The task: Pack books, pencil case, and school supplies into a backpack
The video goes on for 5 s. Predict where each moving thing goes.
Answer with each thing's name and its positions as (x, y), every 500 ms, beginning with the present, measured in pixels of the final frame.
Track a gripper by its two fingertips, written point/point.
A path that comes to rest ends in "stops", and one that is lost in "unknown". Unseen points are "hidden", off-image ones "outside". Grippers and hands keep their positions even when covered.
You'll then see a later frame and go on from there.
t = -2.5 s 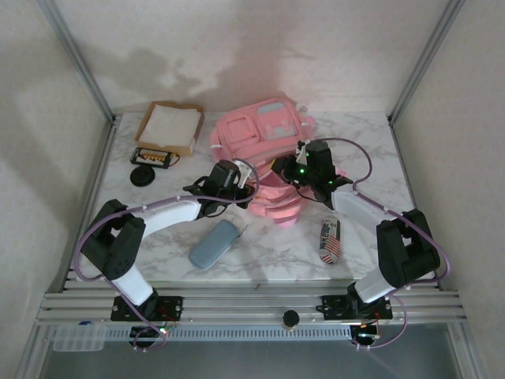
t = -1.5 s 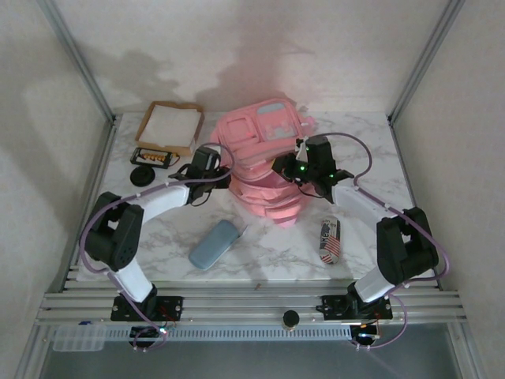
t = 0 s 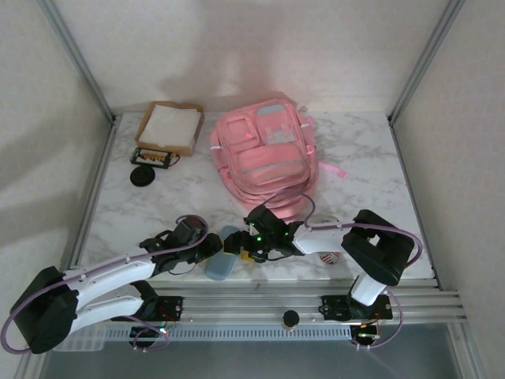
blue pencil case: (223, 253) (230, 248) (234, 238) (300, 198) (331, 183) (334, 183) (335, 183) (335, 182) (328, 178) (295, 169) hidden
robot's left gripper: (216, 250)/(225, 246) (223, 248)/(228, 245) (226, 240)/(233, 237) (240, 177)/(258, 183) (282, 182)/(296, 204) (279, 168)/(290, 185) (283, 177)/(291, 191) (288, 179)/(288, 180) (289, 164)/(289, 164) (289, 148)/(289, 148) (297, 141)/(297, 142)
robot's right gripper: (225, 248)/(241, 253) (235, 240)/(240, 242) (240, 229)/(241, 230) (308, 181)/(309, 181) (345, 181)/(345, 182) (344, 179)/(345, 180) (344, 179)/(344, 180) (344, 179)/(344, 179) (337, 175)/(337, 176) (302, 166)/(302, 166) (275, 143)/(275, 144)

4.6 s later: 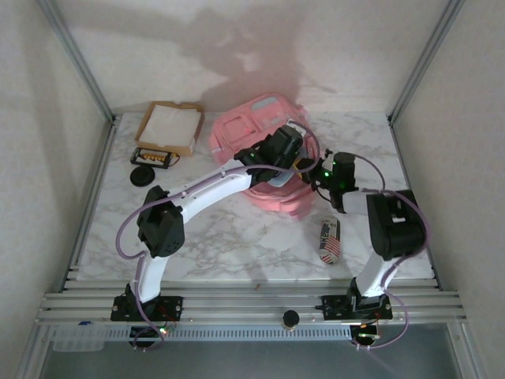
pink backpack: (265, 152) (270, 158) (272, 160) (272, 160) (272, 158) (272, 157) (273, 156) (273, 156) (273, 156) (274, 156) (275, 151)
robot's left gripper: (290, 145)/(290, 145) (299, 143)/(300, 143) (295, 137)/(295, 138) (303, 158)/(306, 159) (220, 150)/(233, 147) (206, 174)/(219, 169) (206, 171)/(219, 165) (215, 173)/(229, 164) (233, 169)/(246, 159) (232, 169)/(245, 159) (229, 171)/(242, 161)
robot's right gripper: (296, 161)/(296, 162) (271, 143)/(271, 144) (288, 150)/(295, 164) (319, 152)/(332, 162) (254, 193)/(268, 194) (240, 190)/(251, 191) (252, 185)/(259, 186) (258, 185)/(259, 185) (260, 180)/(261, 180) (250, 190)/(260, 192) (258, 180)/(267, 183)

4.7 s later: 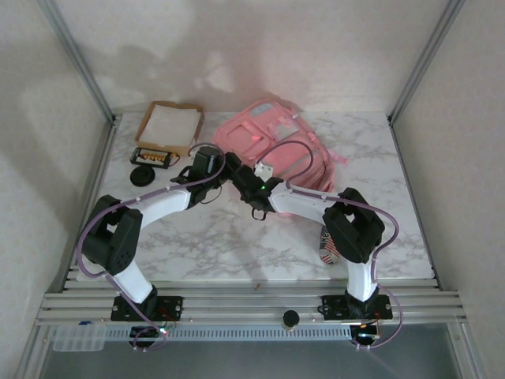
pink backpack: (274, 156) (276, 148) (276, 146) (276, 146) (275, 147) (265, 150) (252, 152) stops
robot's left gripper: (230, 171)/(243, 161) (229, 172)/(242, 162) (230, 172)/(243, 163) (247, 168)/(256, 159) (256, 159)/(256, 158) (236, 153)/(236, 153) (224, 171)/(234, 162) (229, 176)/(238, 166) (227, 176)/(236, 167) (227, 178)/(237, 169) (242, 188)/(248, 180)
robot's right gripper: (251, 187)/(262, 189) (262, 177)/(268, 179) (265, 173)/(266, 173) (267, 178)/(268, 178) (273, 184)/(273, 184) (298, 186)/(299, 186) (269, 190)/(274, 190) (256, 196)/(267, 194) (252, 194)/(260, 192) (256, 193)/(256, 192) (257, 189)/(257, 189)

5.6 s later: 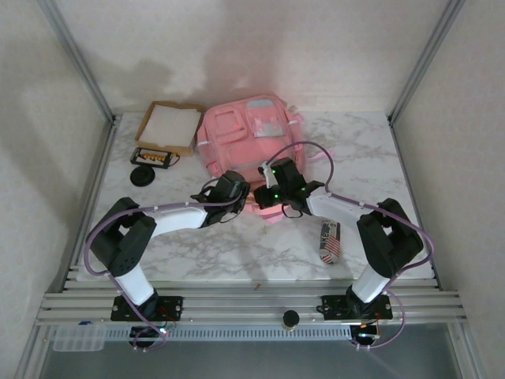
pink backpack: (252, 152) (249, 156) (244, 160) (242, 160) (242, 160) (241, 160) stops
robot's left gripper: (250, 194)/(253, 187) (241, 188)/(241, 187) (217, 185)/(217, 184) (209, 181)/(209, 180) (218, 185)/(229, 177) (215, 188)/(225, 180) (206, 190)/(216, 180) (200, 190)/(210, 181) (196, 187)/(207, 176) (212, 221)/(224, 205) (207, 217)/(214, 208)
robot's right gripper: (256, 193)/(256, 193) (264, 191)/(265, 191) (284, 180)/(285, 180) (283, 166)/(285, 165) (268, 155)/(280, 156) (276, 167)/(285, 165) (277, 172)/(284, 169) (279, 176)/(284, 174) (277, 176)/(277, 176) (278, 176)/(279, 176) (286, 166)/(286, 165)

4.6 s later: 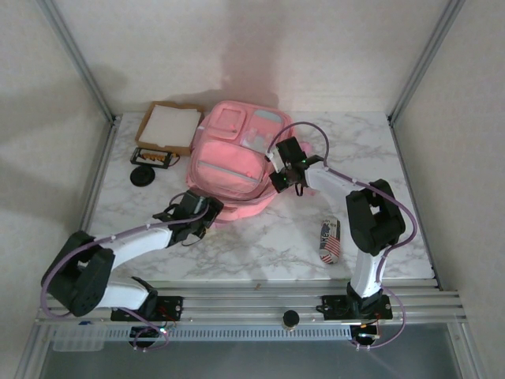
pink backpack: (238, 159) (238, 157) (237, 156) (237, 156) (237, 156) (240, 163) (243, 167) stops
robot's left gripper: (212, 223)/(225, 207) (205, 216)/(211, 207) (200, 209)/(212, 197) (213, 200)/(226, 190) (215, 199)/(229, 189) (233, 202)/(242, 195) (216, 185)/(221, 181) (206, 174)/(219, 166) (239, 205)/(247, 196) (246, 194)/(251, 185) (245, 192)/(249, 186)
robot's right gripper: (279, 176)/(279, 176) (287, 162)/(287, 162) (276, 161)/(287, 158) (255, 165)/(265, 166) (257, 160)/(259, 160) (254, 162)/(255, 163) (253, 172)/(254, 172) (247, 171)/(247, 171) stops

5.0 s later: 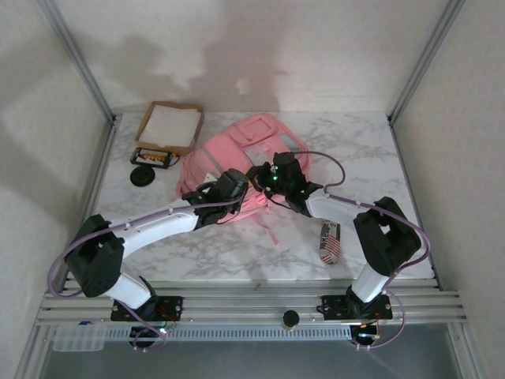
robot's left gripper: (245, 192)/(249, 186) (250, 191)/(252, 187) (245, 194)/(246, 193) (214, 200)/(215, 200) (238, 200)/(245, 198) (248, 204)/(256, 200) (248, 199)/(254, 195) (249, 196)/(253, 193) (247, 193)/(248, 193) (225, 190)/(226, 190) (222, 188)/(222, 188)
robot's right gripper: (246, 171)/(246, 172) (248, 172)/(248, 172) (247, 172)/(248, 172) (256, 170)/(256, 170) (261, 171)/(262, 171) (261, 170)/(261, 170) (259, 170)/(260, 170) (259, 168)/(259, 168) (260, 167)/(260, 167) (262, 170)/(262, 170) (276, 167)/(284, 174)

